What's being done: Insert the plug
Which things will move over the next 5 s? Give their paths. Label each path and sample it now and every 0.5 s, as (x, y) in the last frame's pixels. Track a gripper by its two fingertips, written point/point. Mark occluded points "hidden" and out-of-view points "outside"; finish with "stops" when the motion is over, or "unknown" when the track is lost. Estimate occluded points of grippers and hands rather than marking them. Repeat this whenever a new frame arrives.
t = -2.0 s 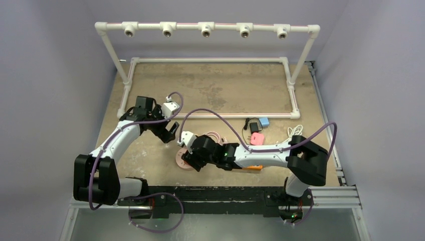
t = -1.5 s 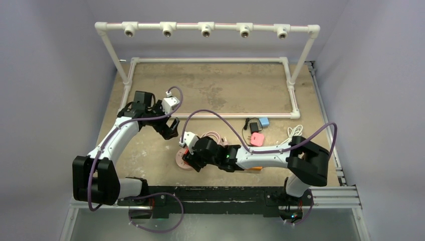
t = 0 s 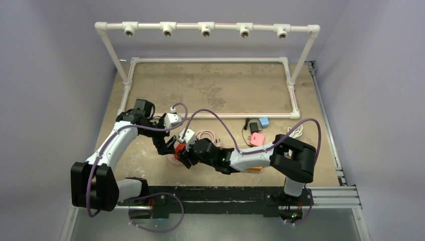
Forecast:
robot's left gripper: (171, 137)/(176, 152) (172, 138)/(177, 153) (174, 145)/(178, 157) (171, 142)/(175, 154) (175, 135)/(177, 146) (175, 136)/(177, 143) (174, 135)/(177, 143) (175, 138)/(178, 146) (177, 141)/(178, 146) (175, 136)/(178, 144) (172, 122)/(176, 132)
robot's right gripper: (180, 159)/(187, 149) (180, 160)/(187, 150) (183, 164)/(192, 153) (193, 163)/(203, 151) (194, 146)/(198, 142) (188, 144)/(191, 141) (185, 144)/(188, 141) (185, 142)/(188, 140) (185, 142)/(187, 141) (186, 139)/(196, 130) (187, 132)/(201, 123)

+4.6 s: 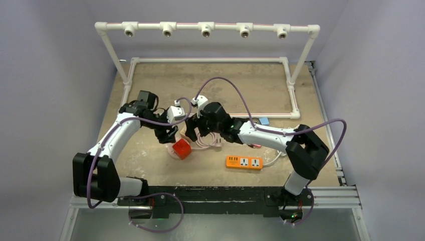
robot's left gripper: (173, 131)/(176, 141) (172, 122)/(176, 132) (170, 121)/(175, 131) (170, 121)/(175, 131) (169, 120)/(174, 130) (169, 120)/(174, 130) (171, 119)/(176, 131) (170, 119)/(175, 131) (170, 118)/(175, 131) (175, 110)/(178, 129) (183, 119)/(180, 140)
robot's right gripper: (186, 134)/(198, 125) (188, 134)/(202, 125) (183, 133)/(195, 124) (188, 131)/(197, 124) (183, 136)/(196, 126) (188, 137)/(194, 133) (184, 133)/(198, 123) (178, 137)/(193, 127) (184, 134)/(193, 128) (187, 131)/(193, 119) (190, 145)/(191, 131)

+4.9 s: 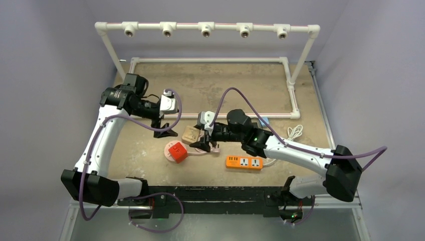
beige cube plug adapter: (191, 134) (190, 132) (190, 131) (192, 119) (195, 107) (201, 103) (207, 98) (211, 97) (212, 83) (226, 89) (247, 122)
robot's left gripper: (180, 114)/(179, 135) (187, 125)/(182, 146) (188, 128)/(185, 140) (190, 118)/(188, 131) (193, 100)/(192, 117) (198, 101)/(196, 117) (205, 93)/(204, 110) (205, 89)/(206, 106) (200, 88)/(201, 116) (195, 92)/(199, 117) (195, 95)/(200, 120)
robot's right gripper: (190, 144)/(192, 131) (185, 141)/(186, 127) (186, 142)/(187, 128) (199, 131)/(204, 110) (210, 109)/(204, 100) (215, 105)/(204, 96) (213, 100)/(199, 91) (212, 97)/(202, 93) (211, 88)/(208, 79) (224, 90)/(235, 90) (244, 114)/(257, 115)

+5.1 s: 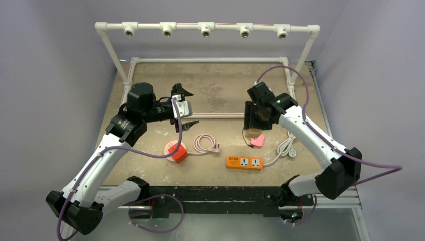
beige cube plug adapter: (253, 130) (256, 147) (259, 160) (259, 160) (259, 161) (259, 162) (257, 164) (241, 150) (241, 149) (244, 152) (244, 154)
orange power strip: (244, 162) (244, 162) (244, 162) (244, 163) (244, 163) (246, 165) (245, 166) (234, 159) (231, 157) stops
robot's left gripper: (195, 97)/(199, 121) (193, 105)/(197, 128) stops
robot's right gripper: (245, 127)/(258, 128) (249, 154)/(262, 155) (252, 157)/(264, 159) (252, 155)/(265, 157) (252, 156)/(264, 158) (252, 158)/(265, 160) (251, 161)/(264, 162) (232, 143)/(244, 146) (235, 143)/(247, 145) (239, 149)/(251, 149) (238, 148)/(250, 149)

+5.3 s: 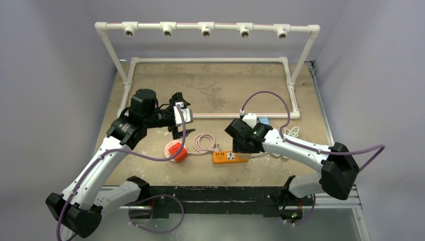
robot's left gripper: (191, 107)/(195, 130) (191, 107)/(195, 129) (191, 107)/(195, 129) (191, 107)/(195, 129) (189, 105)/(194, 128) (189, 104)/(194, 127) (189, 105)/(194, 127) (189, 104)/(194, 127) (189, 105)/(194, 127) (189, 113)/(193, 134) (186, 130)/(188, 149)
robot's right gripper: (237, 149)/(250, 150) (237, 151)/(249, 151) (238, 155)/(250, 155) (238, 156)/(250, 156) (237, 157)/(249, 158) (230, 159)/(250, 160) (235, 155)/(254, 156) (237, 155)/(248, 154) (236, 155)/(249, 154) (239, 130)/(258, 133) (249, 123)/(263, 127)

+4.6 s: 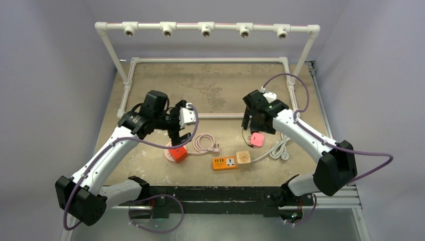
black power adapter: (254, 127) (254, 127) (253, 127) (251, 127) (246, 126) (231, 124) (205, 121) (193, 118) (192, 118) (195, 114) (199, 112)
robot's left gripper: (188, 120)/(192, 140) (185, 129)/(188, 148) (184, 127)/(187, 147) (184, 124)/(187, 144) (184, 123)/(187, 143) (187, 113)/(190, 135) (194, 101)/(191, 124) (194, 112)/(190, 124) (192, 118)/(191, 121) (193, 114)/(194, 118) (197, 112)/(198, 117)
robot's right gripper: (247, 126)/(266, 131) (248, 123)/(261, 126) (247, 123)/(257, 125) (246, 123)/(254, 125) (245, 127)/(251, 128) (228, 109)/(233, 110) (199, 115)/(203, 115) (191, 118)/(195, 118) (190, 119)/(193, 119) (201, 108)/(208, 100) (205, 111)/(208, 97)

